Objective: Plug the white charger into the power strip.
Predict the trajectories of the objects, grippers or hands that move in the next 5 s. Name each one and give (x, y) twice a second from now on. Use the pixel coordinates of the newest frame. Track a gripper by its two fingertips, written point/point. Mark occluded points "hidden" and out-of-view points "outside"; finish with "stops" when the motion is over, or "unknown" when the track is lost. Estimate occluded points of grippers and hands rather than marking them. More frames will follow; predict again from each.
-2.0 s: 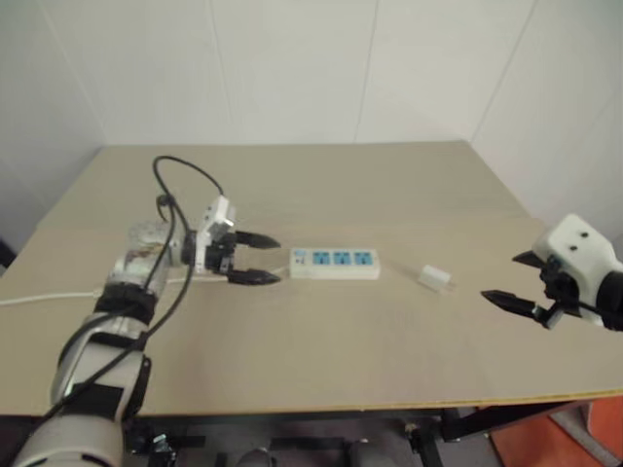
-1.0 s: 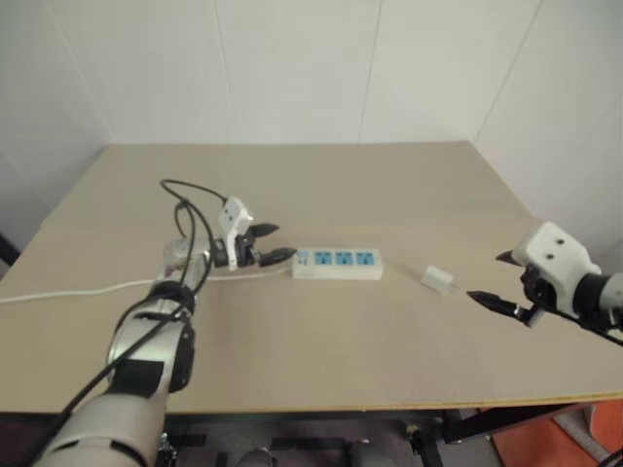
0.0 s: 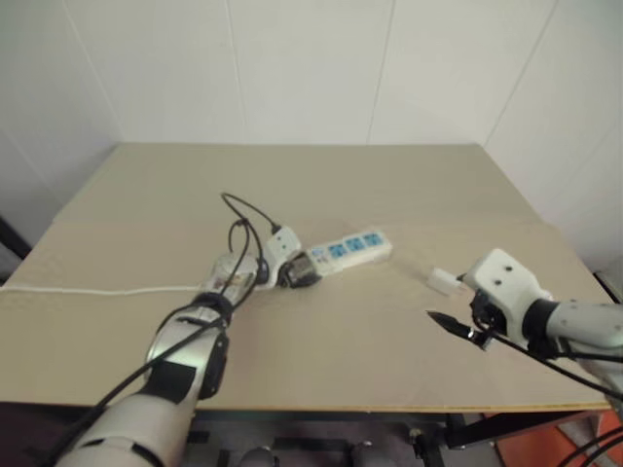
white power strip with blue sockets: (349, 253) (348, 258) (330, 269) (327, 277) (326, 279) (327, 279) (329, 279) (332, 288) (335, 297) (337, 305) (337, 305)
left gripper: (307, 252)/(322, 277) (304, 256)/(318, 283) (288, 277)/(311, 297) (281, 249)/(310, 268) (287, 267)/(312, 295) (293, 276)/(315, 304) (297, 274)/(318, 302) (299, 279)/(315, 308) (301, 284)/(312, 315) (303, 288)/(310, 320) (302, 290)/(310, 321)
right gripper: (457, 278)/(426, 312) (451, 285)/(421, 317) (437, 292)/(409, 323) (435, 297)/(408, 327) (435, 300)/(408, 330) (435, 301)/(408, 331) (435, 303)/(407, 332) (433, 285)/(411, 315) (430, 266)/(415, 298) (425, 253)/(414, 281) (427, 259)/(415, 283)

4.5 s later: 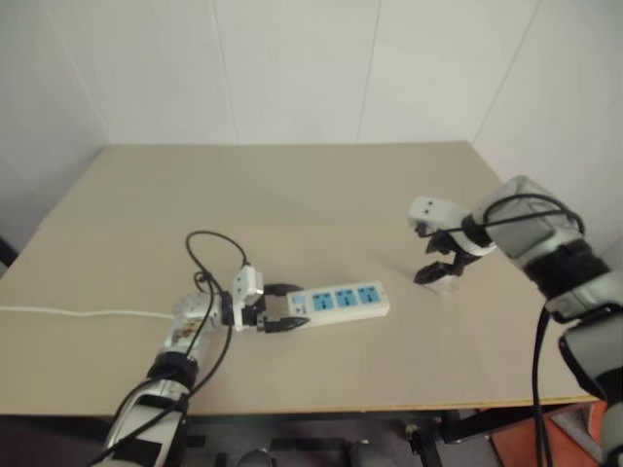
white power strip with blue sockets: (337, 305) (337, 305) (337, 305) (337, 306) (335, 309) (332, 314) (333, 319) stops
white charger: (439, 280) (438, 281) (437, 281) (437, 279) (413, 261) (369, 256) (343, 272) (316, 288) (316, 294) (312, 297) (312, 304)
left gripper: (303, 288)/(310, 320) (302, 290)/(310, 321) (301, 291)/(310, 323) (301, 292)/(310, 324) (300, 294)/(308, 326) (298, 297)/(303, 330) (298, 301)/(302, 335) stops
right gripper: (425, 253)/(414, 281) (427, 259)/(415, 283) (429, 264)/(417, 285) (430, 267)/(419, 283) (407, 248)/(398, 264) (365, 242)/(359, 259) (339, 257)/(333, 275) (312, 272)/(307, 290) (312, 278)/(306, 296) (309, 282)/(303, 300) (309, 288)/(303, 306)

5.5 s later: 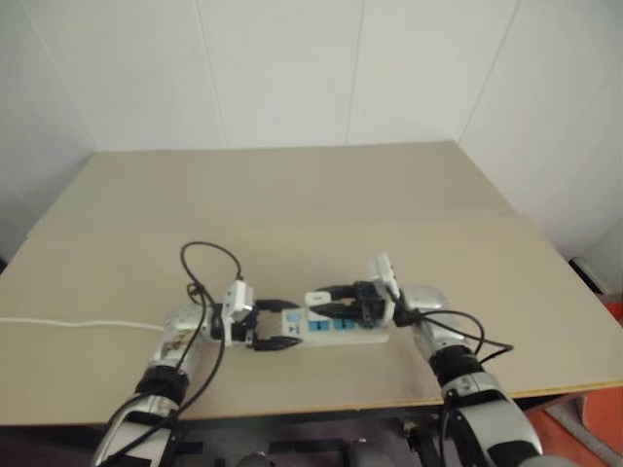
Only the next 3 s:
left gripper: (301, 306)/(304, 341) (300, 308)/(303, 342) (298, 310)/(302, 343) (294, 304)/(298, 338) (285, 288)/(288, 323) (275, 273)/(278, 309) (260, 273)/(259, 312)
right gripper: (314, 290)/(309, 308) (315, 293)/(309, 312) (314, 296)/(308, 314) (322, 294)/(317, 316) (342, 288)/(340, 318) (362, 283)/(363, 319) (394, 268)/(395, 309)

